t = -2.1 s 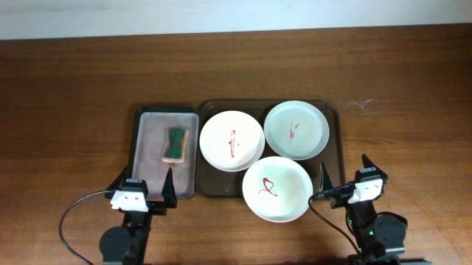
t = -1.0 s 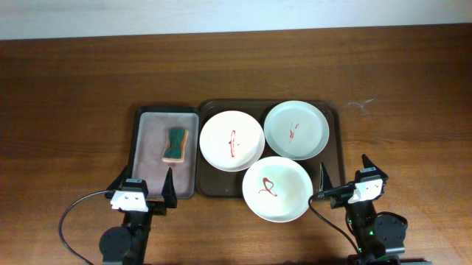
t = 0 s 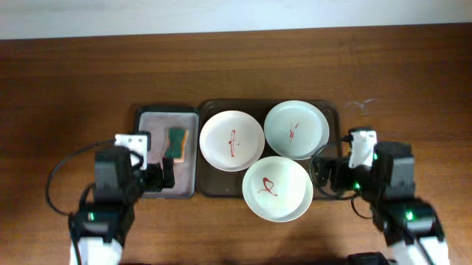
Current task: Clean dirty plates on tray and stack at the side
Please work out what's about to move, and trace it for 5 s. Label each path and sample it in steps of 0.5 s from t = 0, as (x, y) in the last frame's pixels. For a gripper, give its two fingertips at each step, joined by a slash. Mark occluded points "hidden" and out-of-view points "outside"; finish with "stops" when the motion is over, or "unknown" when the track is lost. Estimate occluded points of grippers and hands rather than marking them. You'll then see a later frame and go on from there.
green and orange sponge: (176, 144) (176, 145) (175, 150) (174, 158) (194, 163) (242, 172) (276, 176) (261, 167) (271, 178) (229, 157) (191, 153)
cream white plate: (277, 189) (277, 189) (277, 189) (278, 189) (278, 188) (278, 185) (277, 183) (277, 183) (277, 183) (278, 176) (282, 145)
pale blue-green plate: (296, 130) (296, 130) (296, 130) (297, 130) (300, 130) (304, 130) stops
robot's left gripper: (134, 158)/(171, 159) (160, 132)/(184, 133) (175, 145)/(175, 145) (174, 156)/(174, 156) (175, 152)/(175, 152) (236, 140)/(236, 140) (277, 179)/(277, 179) (258, 160)/(258, 160) (271, 185)/(271, 185) (215, 153)/(215, 153) (166, 142)/(166, 142)
robot's right gripper: (313, 159)/(347, 155) (300, 156)/(330, 153) (301, 158)/(332, 155) (304, 181)/(316, 183) (307, 183)/(307, 183) (307, 182)/(307, 182) (307, 182)/(307, 182) (307, 182)/(307, 182) (307, 183)/(307, 183) (311, 174)/(311, 174) (330, 140)/(330, 140)

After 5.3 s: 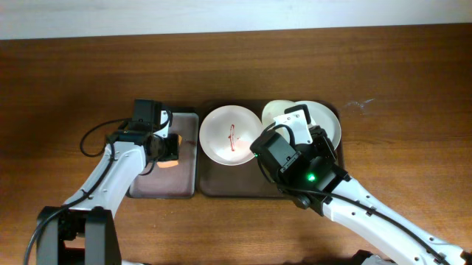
green and orange sponge: (169, 151) (169, 151) (169, 151) (169, 151) (177, 146) (188, 143) (205, 147) (222, 152) (218, 146) (249, 163) (221, 166)
cream white plate: (284, 127) (315, 130) (347, 134) (378, 138) stops
pinkish white plate: (232, 135) (232, 135) (232, 135) (232, 135) (232, 149) (233, 160) (233, 160) (234, 160) (240, 158) (240, 163) (233, 166)
robot's left gripper: (169, 148)/(169, 148) (169, 147)/(169, 147) (169, 148)/(169, 148) (169, 148)/(169, 148) (169, 148)/(169, 148) (196, 136)/(196, 136) (247, 152)/(247, 152) (219, 150)/(219, 150) (215, 143)/(215, 143) (253, 161)/(253, 161) (218, 162)/(218, 162)
robot's right gripper: (319, 128)/(319, 128) (347, 126)/(347, 126) (387, 142)/(387, 142) (338, 124)/(347, 129) (255, 148)/(266, 148) (263, 157)/(264, 157) (263, 157)/(264, 157) (263, 158)/(264, 158) (271, 154)/(271, 154) (269, 161)/(270, 161) (264, 164)/(264, 164)

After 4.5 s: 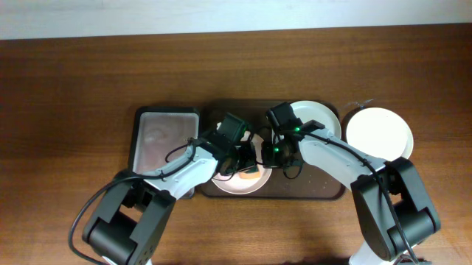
green and orange sponge: (249, 163) (221, 166) (181, 141) (175, 149) (174, 148) (176, 151) stops
pinkish white plate: (240, 163) (233, 166) (251, 149) (268, 135) (301, 117) (378, 140) (437, 157) (436, 162) (432, 166) (381, 138) (381, 138)
robot's left gripper: (253, 161)/(253, 161) (218, 162)/(218, 162) (171, 139)/(171, 139) (164, 142)/(187, 146) (166, 139)/(182, 141) (175, 154)/(176, 154) (163, 141)/(187, 143) stops
robot's right gripper: (269, 161)/(270, 161) (264, 164)/(264, 164) (290, 136)/(290, 136) (299, 121)/(299, 121) (333, 111)/(333, 111) (437, 139)/(437, 139) (357, 134)/(367, 139) (404, 139)/(415, 145) (403, 145)/(403, 146) (366, 114)/(367, 114) (331, 141)/(340, 144)

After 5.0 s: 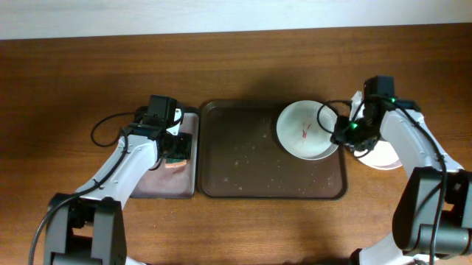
green and orange sponge: (177, 152) (177, 152) (177, 152) (176, 145) (174, 130) (174, 127) (185, 136) (235, 152) (225, 152) (171, 144) (176, 152)
pale blue-green plate: (309, 130) (287, 140) (269, 145) (260, 147) (260, 147) (260, 147) (260, 150) (254, 156) (257, 154) (274, 138) (284, 118)
robot's left gripper: (163, 144)/(187, 146) (163, 144)/(187, 146) (167, 143)/(184, 143) (169, 146)/(169, 146) (174, 130)/(174, 130) (174, 128)/(174, 128) (176, 137)/(176, 137) (253, 146)/(253, 146) (232, 151)/(232, 151) (171, 143)/(171, 143) (166, 143)/(186, 146)
robot's right gripper: (331, 141)/(340, 144) (331, 148)/(332, 149) (290, 153)/(290, 153) (290, 153)/(290, 153) (290, 154)/(290, 154) (290, 154)/(290, 154) (291, 156)/(291, 156) (281, 162)/(281, 162) (281, 162)/(281, 162) (304, 134)/(304, 134) (307, 112)/(307, 112)

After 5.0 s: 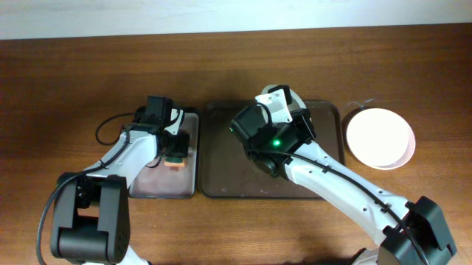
pale blue-green plate: (284, 118) (318, 109) (357, 126) (380, 137) stops
robot's left gripper: (166, 143)/(186, 146) (174, 142)/(182, 143) (181, 158)/(181, 158) (154, 147)/(188, 144) (141, 182)/(178, 175) (128, 185)/(167, 181) (128, 185)/(168, 181) (129, 185)/(168, 181) (129, 185)/(168, 181) (121, 183)/(160, 176) (128, 168)/(167, 169)
robot's right gripper: (307, 112)/(307, 112) (346, 113)/(346, 113) (432, 145)/(432, 145) (344, 128)/(365, 138) (318, 166)/(353, 168) (333, 165)/(372, 165) (330, 157)/(369, 154) (329, 156)/(369, 149) (322, 163)/(360, 156) stops

